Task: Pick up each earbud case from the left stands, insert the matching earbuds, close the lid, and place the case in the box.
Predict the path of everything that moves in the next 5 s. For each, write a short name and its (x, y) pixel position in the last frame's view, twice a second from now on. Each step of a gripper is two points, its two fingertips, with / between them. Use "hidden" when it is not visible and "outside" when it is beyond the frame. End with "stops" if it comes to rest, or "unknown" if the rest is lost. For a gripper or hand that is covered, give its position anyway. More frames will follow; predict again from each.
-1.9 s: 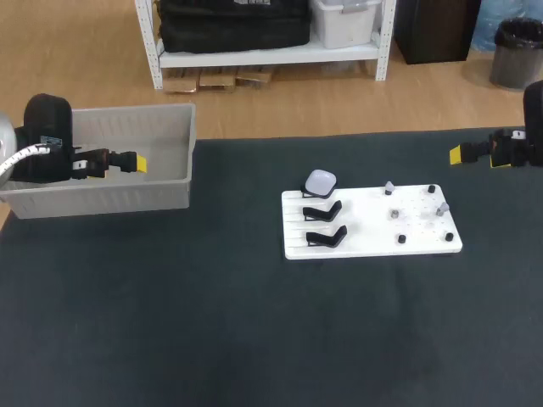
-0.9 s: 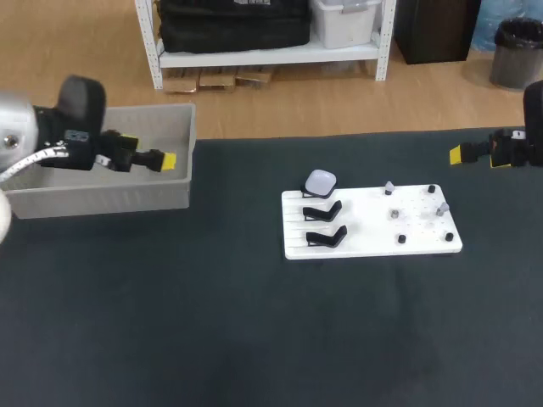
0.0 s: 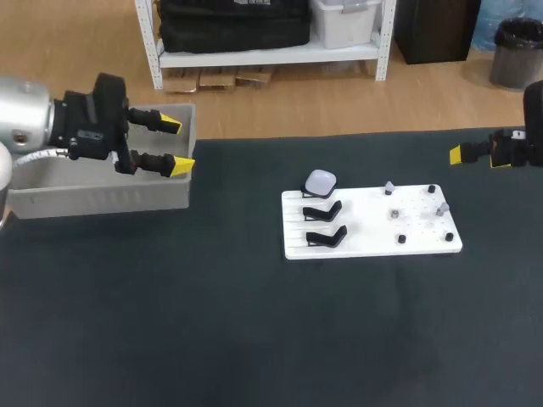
lavender earbud case: (321, 182) (321, 182) (321, 182) (321, 182) (321, 182) (321, 182) (318, 174) (324, 169) (335, 166) (345, 162) (351, 154)
robot's left gripper: (179, 128)/(191, 163) (238, 147)/(251, 182) (280, 147)/(288, 179) (305, 166)/(313, 194) (313, 173)/(319, 196) (321, 180)/(324, 194) (323, 184)/(324, 191) (316, 163)/(317, 171) (335, 153)/(337, 162) (350, 161)/(351, 171) (354, 167)/(354, 177)
robot's right gripper: (454, 159)/(493, 162) (454, 159)/(493, 162) (454, 159)/(493, 162) (454, 159)/(493, 162) (454, 159)/(493, 162) (454, 159)/(493, 162) (454, 159)/(493, 162) (434, 175)/(472, 175) (377, 187)/(412, 182) (362, 178)/(396, 174) (365, 167)/(400, 164)

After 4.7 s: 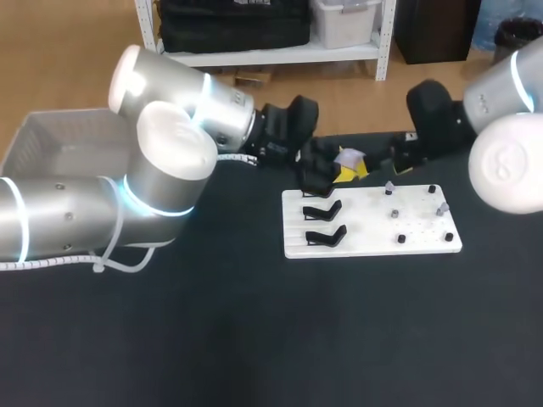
lavender earbud case: (350, 161) (352, 150) (350, 140) (342, 133) stops
lavender earbud: (443, 209) (443, 209) (443, 209) (443, 209) (443, 209) (443, 209) (443, 209) (443, 209) (443, 203) (444, 191) (439, 177)
robot's left gripper: (353, 164)/(354, 174) (354, 164)/(355, 174) (356, 142)/(357, 152) (347, 134)/(349, 143) stops
robot's right gripper: (362, 174)/(397, 170) (371, 162)/(406, 159) (406, 173)/(447, 162) (434, 192)/(483, 179) (434, 196)/(486, 179) (428, 214)/(476, 197) (439, 214)/(462, 205) (440, 214)/(457, 208) (442, 213)/(450, 211) (444, 200)/(453, 198) (436, 182)/(446, 182)

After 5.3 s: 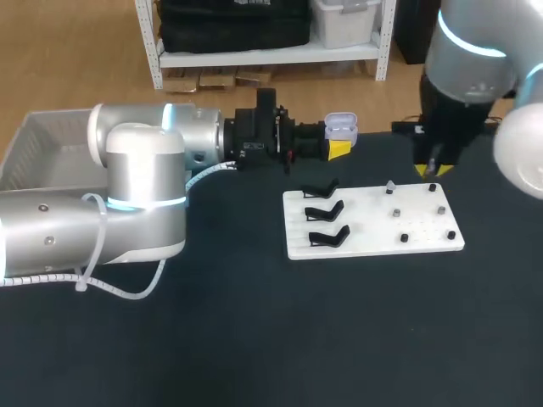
lavender earbud: (431, 167) (432, 170) (405, 153) (371, 129) (354, 120) (347, 119) (346, 121) (346, 125) stops
robot's right gripper: (427, 171)/(438, 172) (434, 176)/(445, 177) (404, 157)/(415, 161) (372, 132)/(381, 136) (356, 120)/(365, 123) (347, 122)/(356, 124) (346, 123)/(356, 125) (347, 127)/(356, 129) (346, 130)/(356, 132) (339, 118)/(358, 122) (343, 117)/(391, 124)

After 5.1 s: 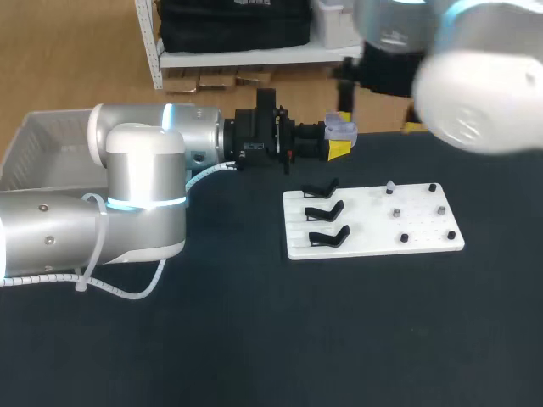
lavender earbud: (391, 186) (391, 186) (391, 186) (391, 186) (391, 186) (391, 186) (391, 186) (391, 186) (391, 186) (391, 183) (389, 167)
robot's right gripper: (353, 120)/(403, 128) (393, 141)/(443, 156) (389, 173)/(418, 183) (386, 181)/(412, 191) (380, 184)/(402, 192) (380, 183)/(399, 191) (384, 185)/(401, 193) (385, 189)/(401, 196) (385, 189)/(399, 195) (388, 189)/(395, 192) (384, 169)/(392, 172)

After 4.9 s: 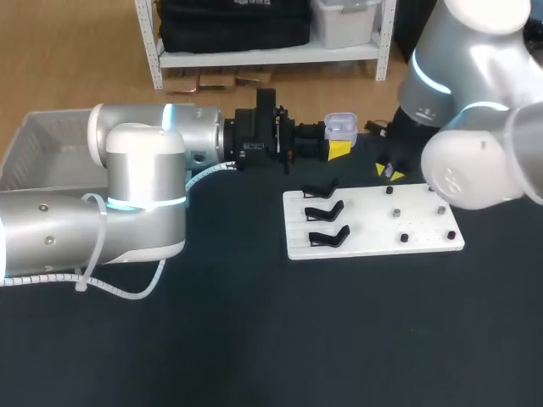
lavender earbud: (389, 171) (390, 149) (378, 132) (345, 127) (332, 120) (335, 122) (339, 124) stops
robot's right gripper: (386, 174)/(393, 178) (386, 152)/(395, 154) (379, 138)/(388, 138) (340, 126)/(349, 125) (327, 120)/(335, 118) (324, 120)/(332, 118) (335, 123)/(343, 120) (336, 127)/(344, 124) (333, 127)/(340, 124) stops

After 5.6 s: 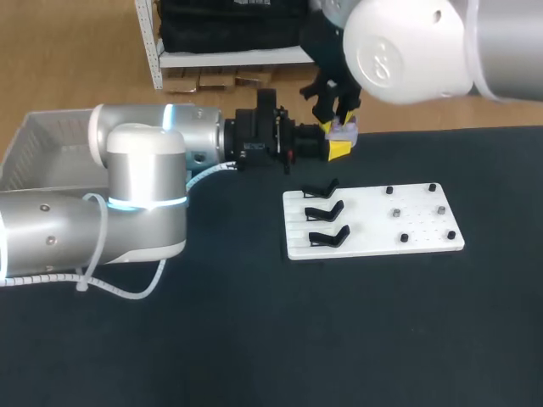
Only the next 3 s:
lavender earbud case: (341, 130) (341, 130) (341, 130) (341, 131) (332, 129) (262, 106) (195, 95)
robot's left gripper: (348, 135)/(350, 144) (348, 135)/(349, 144) (348, 135)/(349, 144) (348, 135)/(349, 144) (346, 133)/(348, 142) (274, 103)/(276, 113) (164, 108)/(166, 117)
robot's right gripper: (328, 129)/(341, 122) (328, 120)/(343, 113) (337, 104)/(356, 100) (338, 117)/(357, 114) (344, 105)/(368, 105) (347, 100)/(397, 109) (346, 101)/(397, 110)

